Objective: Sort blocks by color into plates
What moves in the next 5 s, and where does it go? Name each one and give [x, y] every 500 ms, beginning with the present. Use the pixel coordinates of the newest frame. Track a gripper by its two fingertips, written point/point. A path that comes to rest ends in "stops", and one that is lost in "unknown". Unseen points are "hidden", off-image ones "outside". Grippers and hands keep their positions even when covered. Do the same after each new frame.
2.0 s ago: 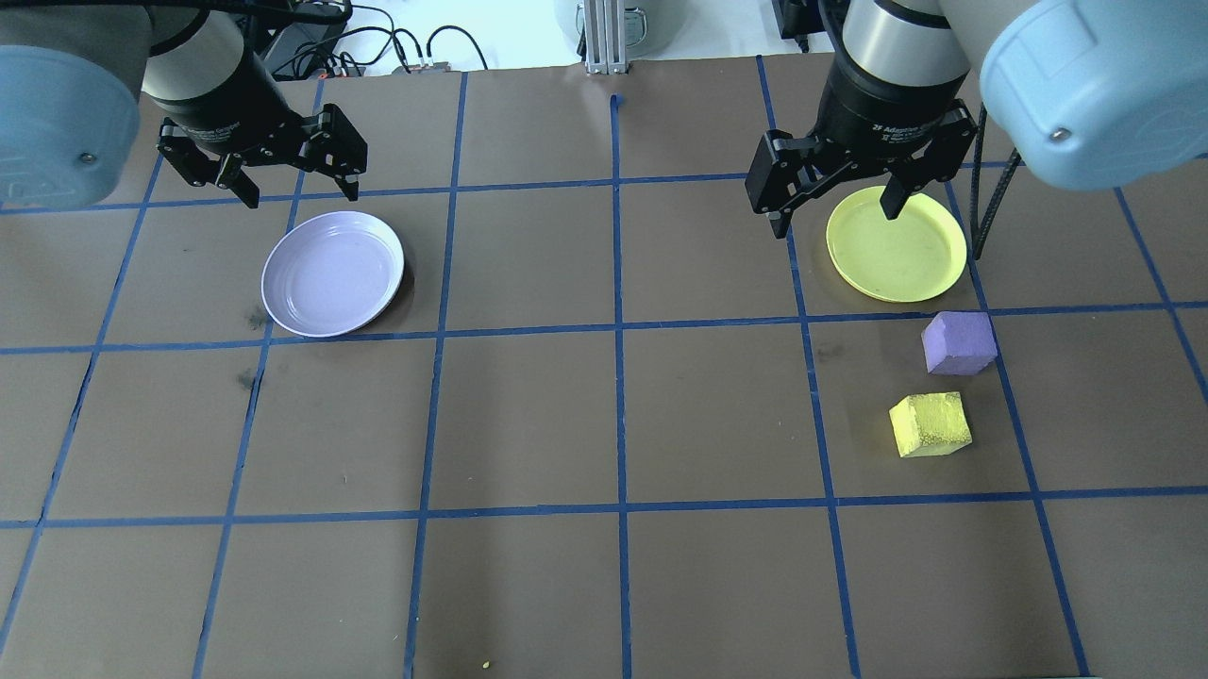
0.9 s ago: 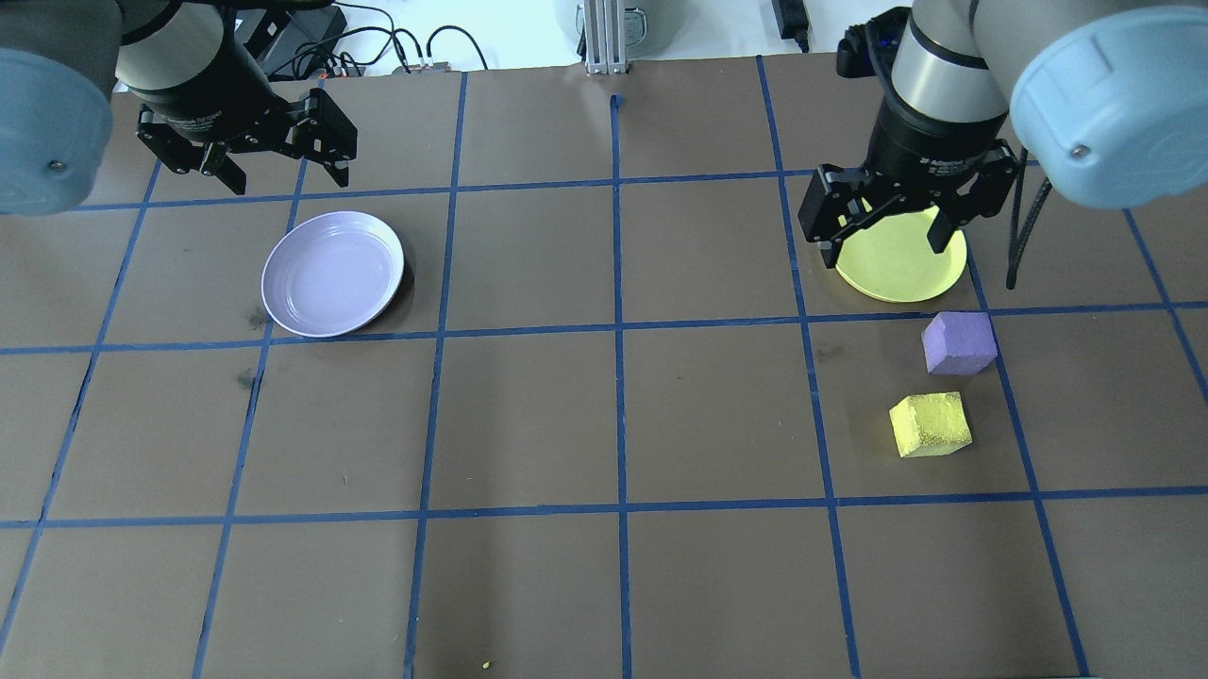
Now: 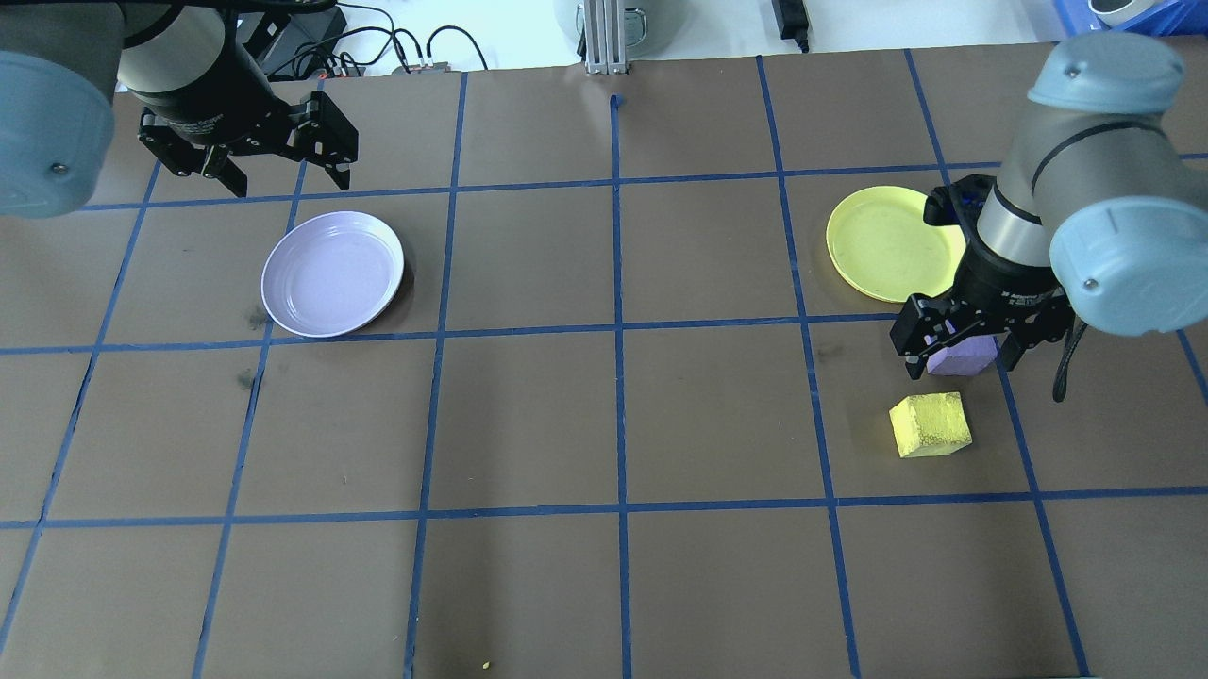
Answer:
yellow block: [931, 424] [930, 424] [927, 426] [947, 371] [953, 287] [912, 237] [899, 248] [893, 254] stops
purple block: [959, 343] [959, 343] hidden hidden [959, 343] [959, 343] [959, 343] [959, 343] [959, 343] [956, 343] [921, 339]
right gripper: [913, 375]/[1006, 368] [900, 419]/[985, 412] [902, 439]/[966, 425] [922, 384]/[986, 368] [928, 300]/[993, 281] [887, 249]/[947, 233] [874, 245]/[932, 239] [877, 241]/[945, 237] [914, 294]/[988, 290] [926, 352]/[996, 344] [897, 350]/[961, 341]

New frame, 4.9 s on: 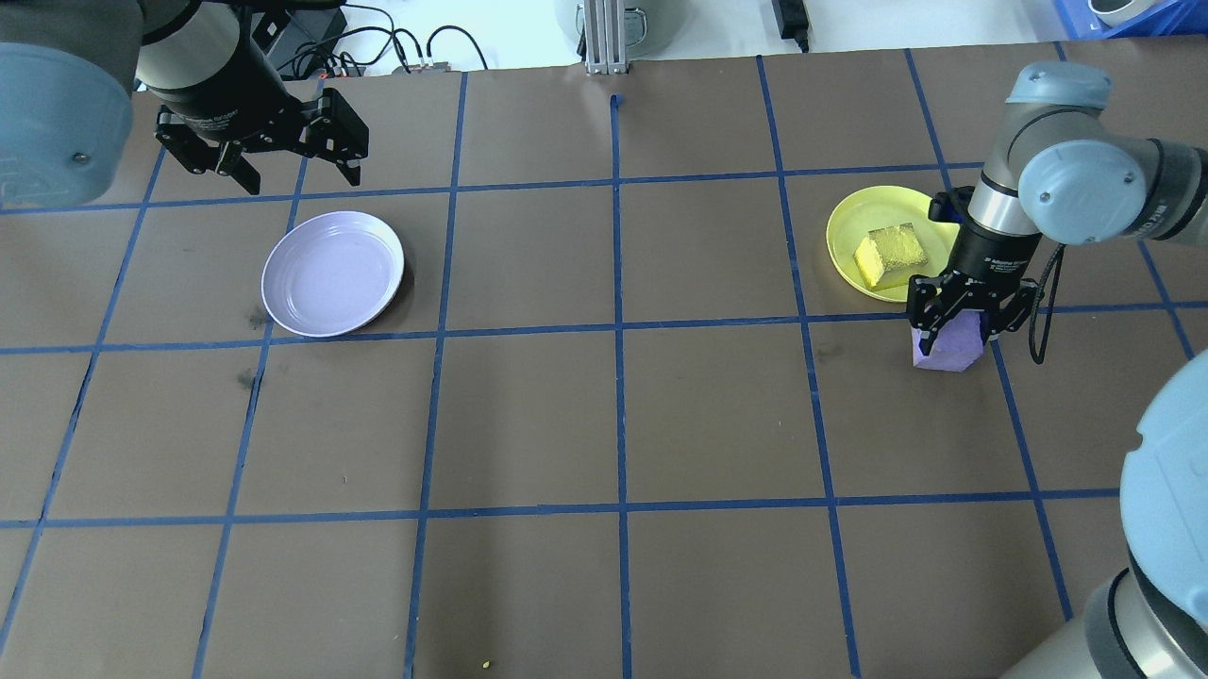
purple block: [948, 339] [831, 340] [698, 355] [604, 367] [552, 386] [534, 396] stops
left gripper: [255, 192]/[355, 183] [259, 194]/[359, 187] [260, 200]/[360, 192] [260, 202]/[359, 194] [258, 202]/[358, 194] [285, 206]/[382, 198] [348, 235]/[442, 216] [421, 295]/[508, 262] [465, 349]/[544, 313] [487, 384]/[563, 354] [498, 401]/[572, 376]
right gripper: [923, 351]/[987, 341] [807, 345]/[871, 340] [673, 356]/[733, 361] [578, 363]/[635, 377] [545, 368]/[607, 388] [550, 360]/[615, 383] [628, 310]/[699, 330] [760, 242]/[843, 261] [827, 197]/[925, 215] [812, 200]/[919, 205] [784, 160]/[892, 163]

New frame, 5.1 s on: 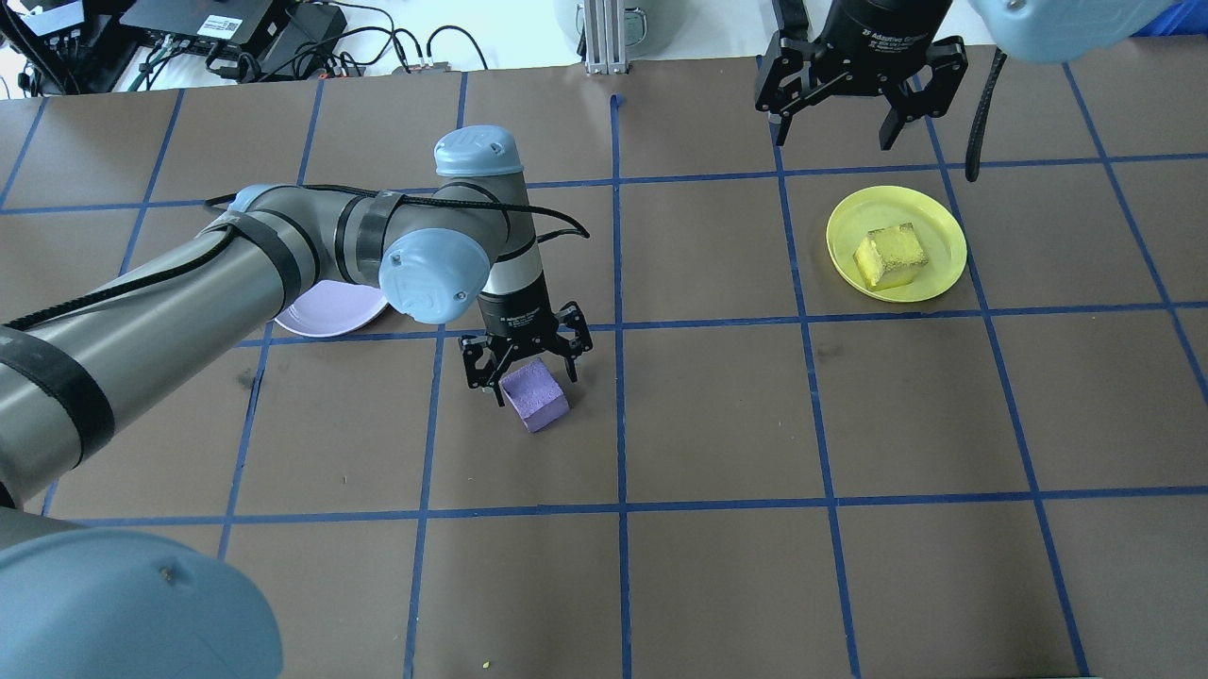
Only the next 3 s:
purple block: [534, 396] [539, 383] [483, 322] [385, 257] [314, 240] stops
left gripper: [500, 404]/[574, 381] [512, 385]/[561, 370] [455, 322]/[509, 315] [355, 251]/[409, 256] [282, 230]/[332, 240] [269, 237]/[331, 242] [251, 217]/[328, 218]
right gripper: [778, 143]/[885, 147] [789, 192]/[898, 198] [787, 175]/[895, 176] [787, 173]/[893, 173] [787, 181]/[893, 180] stops

